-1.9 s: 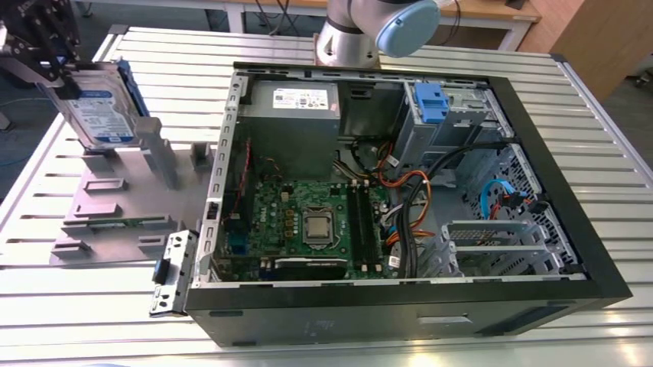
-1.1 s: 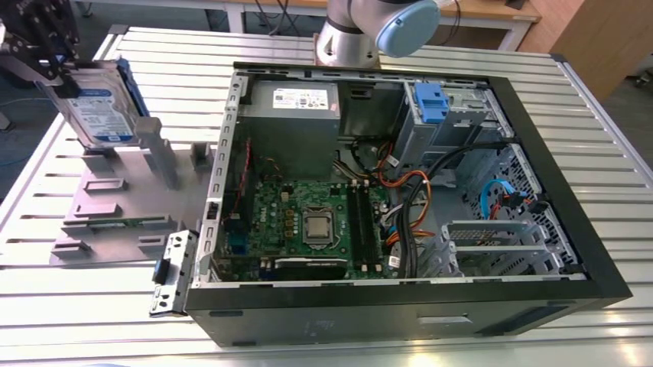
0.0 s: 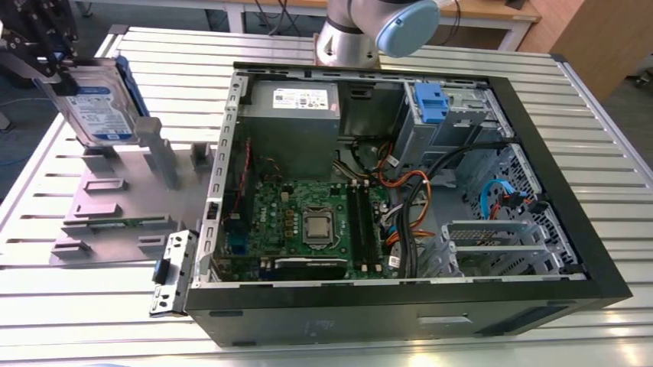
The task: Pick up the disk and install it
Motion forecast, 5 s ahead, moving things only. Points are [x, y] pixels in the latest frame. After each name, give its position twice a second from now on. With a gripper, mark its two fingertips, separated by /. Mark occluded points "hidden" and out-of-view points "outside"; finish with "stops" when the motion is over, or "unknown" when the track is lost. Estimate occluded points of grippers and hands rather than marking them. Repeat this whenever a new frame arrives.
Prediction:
hard disk in blue caddy: [98, 102] [97, 101] [97, 100] [96, 98] [95, 97] [95, 95] [94, 94] [93, 93] stops
gripper: [81, 86]/[73, 98] [81, 85]/[72, 97] [80, 83]/[71, 95] [79, 82]/[70, 94] [78, 80]/[70, 93] [77, 79]/[69, 91] [76, 77]/[68, 89] [75, 76]/[67, 88] [74, 74]/[66, 86] stops

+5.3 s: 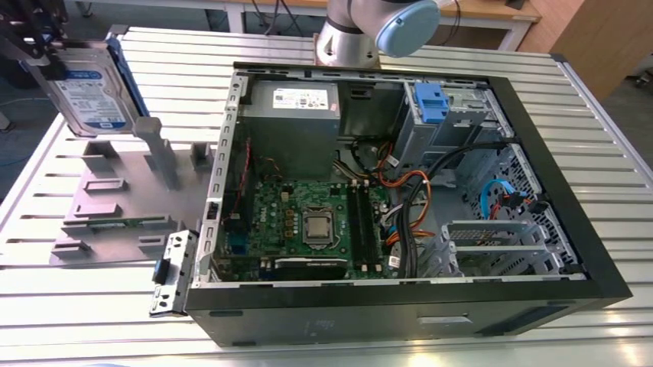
hard disk in blue caddy: [91, 88] [90, 86] [89, 85] [89, 83] [88, 82] [87, 81] [86, 79] [85, 77] [84, 76] stops
gripper: [72, 70]/[63, 83] [71, 69]/[62, 81] [70, 68]/[61, 80] [69, 66]/[60, 78] [68, 64]/[59, 76] [67, 62]/[58, 74] [66, 60]/[56, 72] [65, 58]/[55, 70] [63, 56]/[54, 68] stops

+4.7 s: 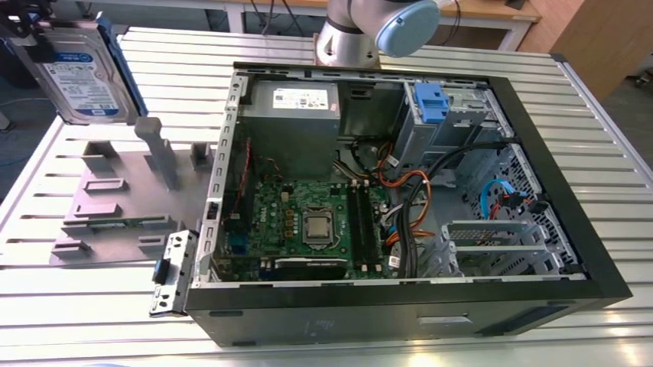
hard disk in blue caddy: [84, 73] [83, 72] [82, 70] [81, 68] [80, 67] [80, 65] [79, 64] [78, 62] [77, 61] stops
gripper: [62, 53]/[52, 65] [60, 51]/[50, 63] [59, 49]/[49, 62] [58, 48]/[48, 60] [57, 46]/[47, 58] [56, 43]/[45, 55] [54, 42]/[44, 54] [53, 40]/[43, 52] [52, 38]/[41, 49] stops

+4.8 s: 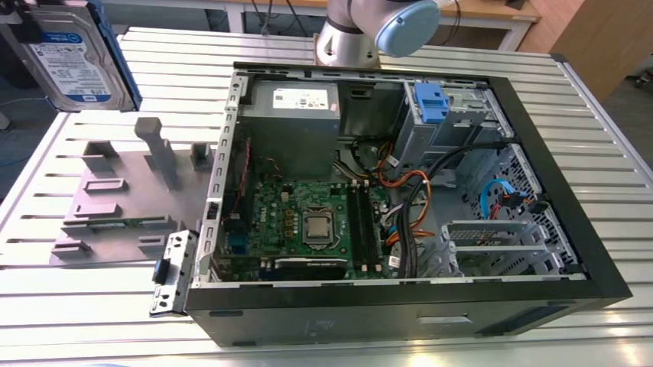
hard disk in blue caddy: [75, 58] [75, 57] [74, 55] [73, 53] [72, 51] [72, 50] [71, 48] [70, 47] [69, 45] stops
gripper: [50, 34]/[39, 46] [49, 32]/[38, 44] [48, 30]/[37, 42] [46, 28]/[35, 40] [45, 27]/[34, 39] [44, 25]/[33, 37] [43, 23]/[32, 35] [42, 22]/[31, 33] [41, 20]/[30, 32] stops

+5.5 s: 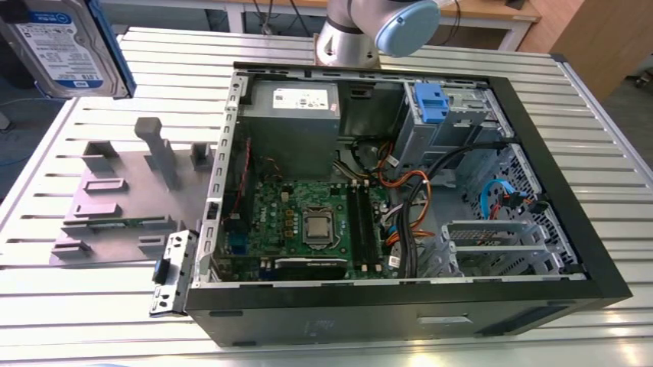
hard disk in blue caddy: [66, 40] [66, 38] [65, 37] [63, 35] [62, 33] [62, 31] [61, 29] [60, 27] [60, 25] stops
gripper: [38, 15]/[27, 27] [38, 14]/[26, 25] [37, 12]/[25, 24] [36, 11]/[24, 22] [34, 9]/[22, 20] [33, 6]/[20, 17] [31, 4]/[19, 15] [30, 1]/[17, 13] outside/[16, 10] outside/[14, 8] outside/[12, 5]

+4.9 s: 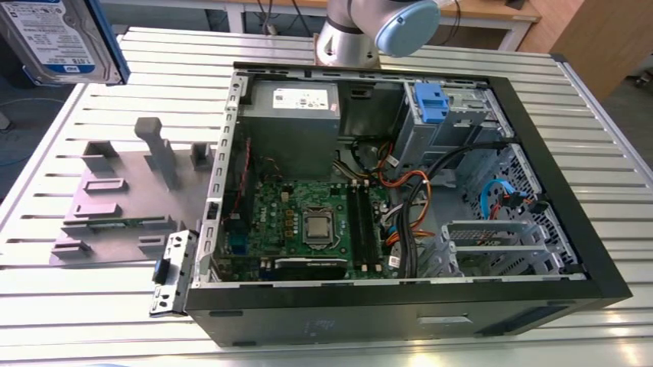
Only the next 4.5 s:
hard disk in blue caddy: [57, 21] [56, 19] [56, 18] [55, 16] [54, 14] [52, 12] [52, 10] [51, 8] stops
gripper: outside/[13, 5] outside/[11, 3] outside/[9, 0] outside outside outside outside outside outside outside

